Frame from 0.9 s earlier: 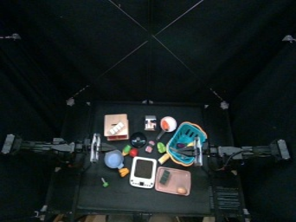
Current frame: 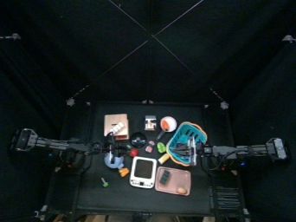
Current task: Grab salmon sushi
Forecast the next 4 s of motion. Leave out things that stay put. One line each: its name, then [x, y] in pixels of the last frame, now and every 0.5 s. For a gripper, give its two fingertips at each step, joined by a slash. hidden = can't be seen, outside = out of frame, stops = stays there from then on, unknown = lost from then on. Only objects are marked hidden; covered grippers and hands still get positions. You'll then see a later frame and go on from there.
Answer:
robot's left gripper: [129, 149]/[129, 154] [140, 148]/[142, 157] [148, 148]/[152, 155] [149, 147]/[152, 155] [148, 146]/[153, 153] [148, 148]/[154, 155] [148, 146]/[155, 153] stops

